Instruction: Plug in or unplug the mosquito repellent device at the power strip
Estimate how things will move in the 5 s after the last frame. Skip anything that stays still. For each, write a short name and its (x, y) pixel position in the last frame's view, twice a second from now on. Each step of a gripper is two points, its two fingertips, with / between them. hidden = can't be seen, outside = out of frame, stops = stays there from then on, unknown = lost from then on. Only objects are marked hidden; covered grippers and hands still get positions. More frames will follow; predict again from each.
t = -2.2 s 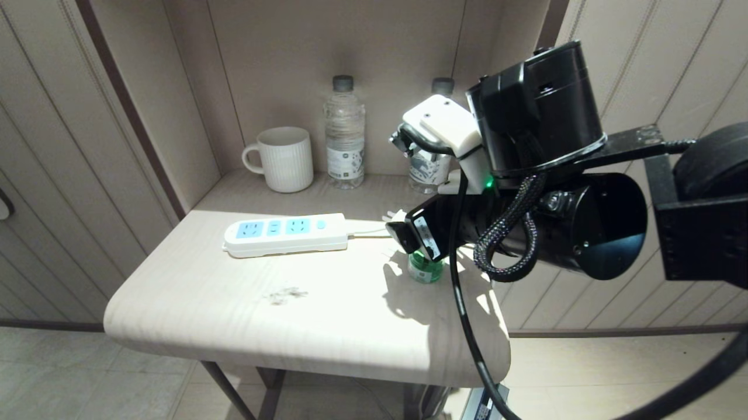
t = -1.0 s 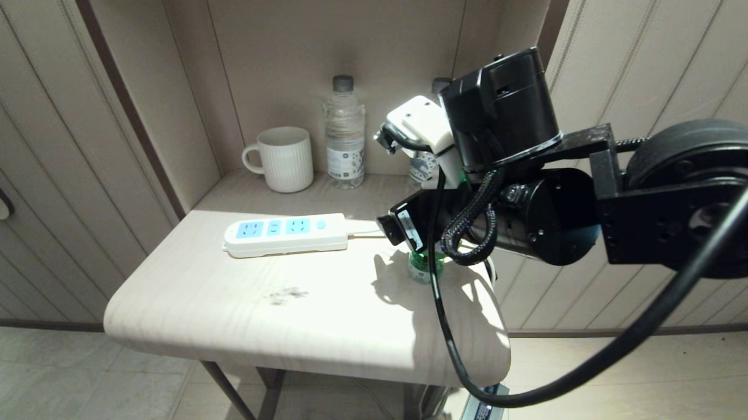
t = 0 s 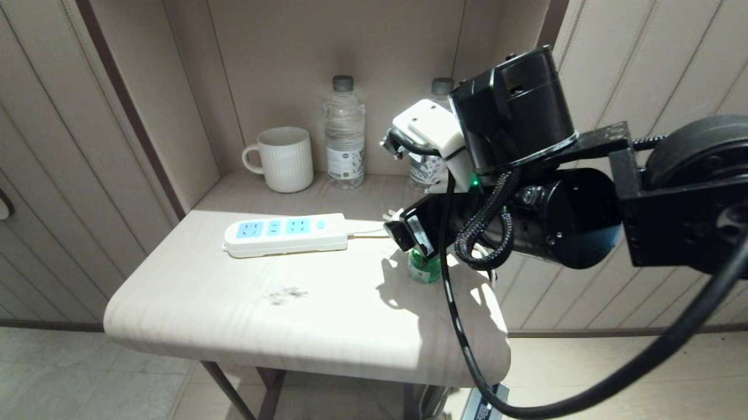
robot's right gripper: (384, 223)/(447, 180) (384, 213)/(447, 172) (386, 209)/(447, 169) (390, 207)/(451, 168) (397, 203)/(458, 165) (399, 202)/(461, 165) (399, 202)/(462, 164) (402, 200)/(466, 163) (394, 189)/(461, 159) (398, 202)/(468, 177) (399, 213)/(470, 190)

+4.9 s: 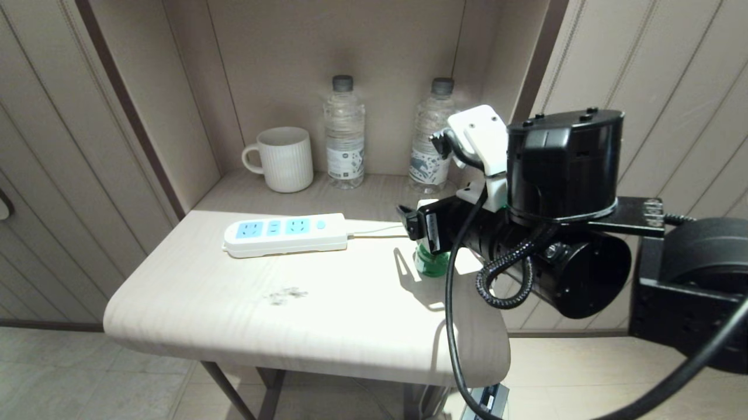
robot's right gripper: (396, 205)/(467, 181) (408, 205)/(482, 190) (402, 224)/(474, 213) (399, 230)/(470, 218) (390, 220)/(462, 210) (389, 222)/(459, 211) (384, 222)/(454, 211) (383, 220)/(453, 208) (382, 221)/(453, 207) (398, 218)/(439, 210) (401, 217)/(439, 210)

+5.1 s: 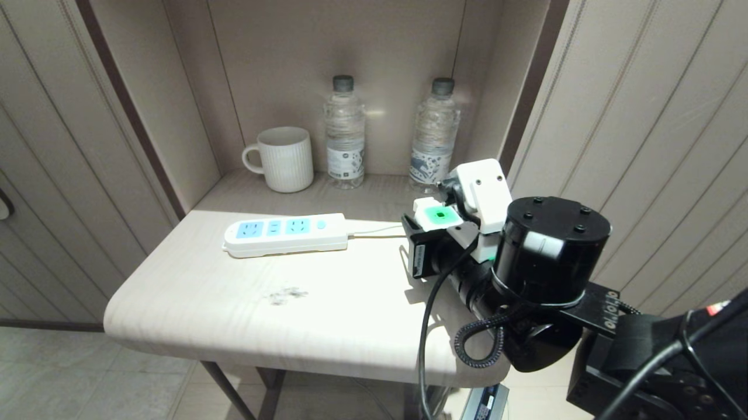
white and green mosquito repellent device: (435, 236) (458, 214) (522, 201) (623, 201) (626, 266) (622, 288) (619, 294) (619, 301) (621, 302) (604, 296) (603, 299)
white power strip with blue sockets: (285, 236) (285, 236) (285, 236) (285, 236) (285, 236) (285, 236) (284, 239) (280, 253) (270, 291) (272, 281) (277, 265)
robot's right gripper: (402, 216)/(439, 209) (420, 193)/(461, 182) (466, 180)/(513, 162) (546, 189)/(590, 169) (545, 279)/(587, 254) (539, 290)/(581, 264) (536, 295)/(577, 269) (538, 302)/(579, 274) (536, 305)/(577, 276) (528, 301)/(569, 273) (527, 305)/(568, 276)

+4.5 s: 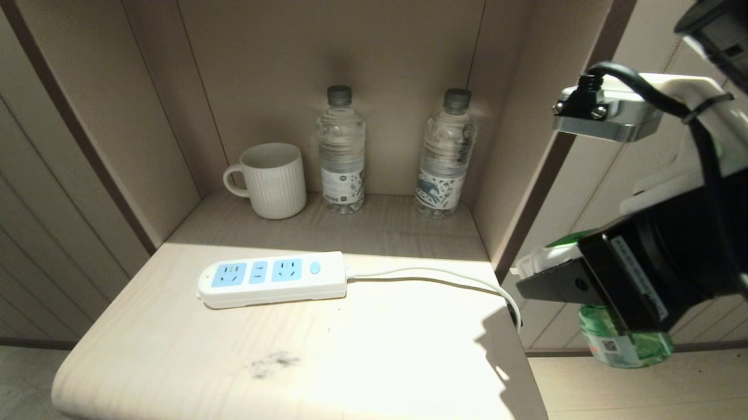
white and green mosquito repellent device: (603, 295) (603, 300) (603, 304) (602, 306) (599, 305) (588, 302) (573, 299) (568, 299) (565, 301) (566, 309) (567, 317)
white power strip with blue sockets: (272, 280) (278, 264) (283, 249) (285, 243) (285, 243) (287, 251) (291, 266) (297, 290) (303, 311) stops
robot's right gripper: (527, 301)/(569, 273) (527, 305)/(568, 277) (523, 302)/(566, 273) (524, 312)/(566, 281) (518, 305)/(561, 275) (514, 299)/(558, 270) (501, 302)/(546, 273) (496, 299)/(541, 271) (493, 300)/(537, 272) (494, 317)/(539, 290) (499, 317)/(544, 291)

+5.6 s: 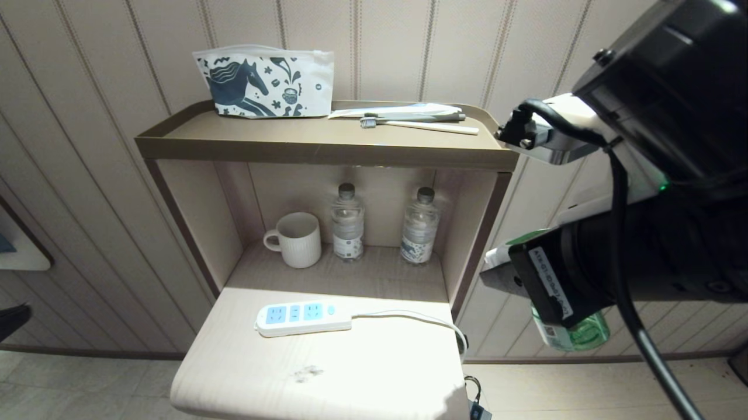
white and green mosquito repellent device: (550, 287) (542, 264) (543, 264) (557, 265) (554, 264) (558, 271) (566, 272) (568, 269) (564, 266) (561, 267) (557, 268)
white power strip with blue sockets: (304, 317) (304, 317) (304, 317) (304, 317) (304, 317) (304, 317) (304, 317) (304, 317) (305, 320) (307, 328) (309, 335)
robot's left gripper: (36, 315)/(38, 315) (238, 279)/(239, 278) (314, 277)/(315, 277) (318, 262)/(319, 262) (307, 271)/(308, 271) (301, 275)/(302, 275) (298, 264)/(299, 264) (290, 274)/(291, 274) (286, 296)/(287, 296) (303, 305)/(304, 305) (304, 314)/(305, 314)
robot's right gripper: (486, 282)/(532, 260) (482, 258)/(528, 241) (484, 259)/(530, 242) (494, 260)/(539, 245) (494, 259)/(539, 244) (497, 266)/(542, 250) (504, 268)/(548, 251) (505, 265)/(550, 248) (499, 264)/(543, 247) stops

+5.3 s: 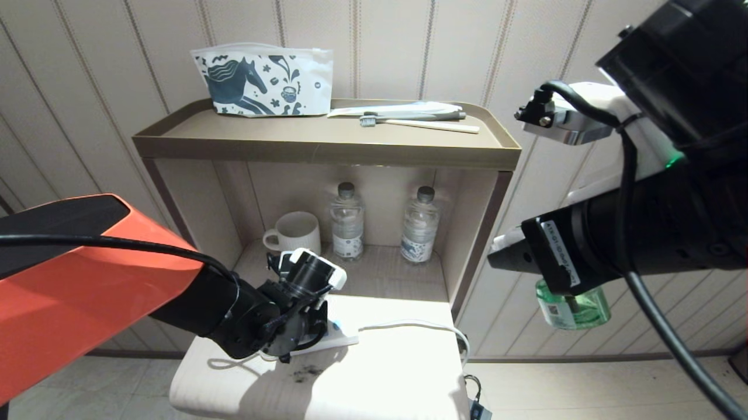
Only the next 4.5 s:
white power strip with blue sockets: (310, 339) (313, 345) (317, 350) (320, 353) (322, 356) (324, 358) (326, 369) (321, 368) stops
robot's left gripper: (306, 316)/(307, 316) (320, 321)/(321, 321) (325, 325)/(326, 325) (334, 328)/(335, 328) (344, 327)/(345, 328) (350, 333)/(351, 333) (354, 340)/(355, 340) (355, 326)/(356, 326) (332, 302)/(334, 302) (247, 327)/(248, 327)

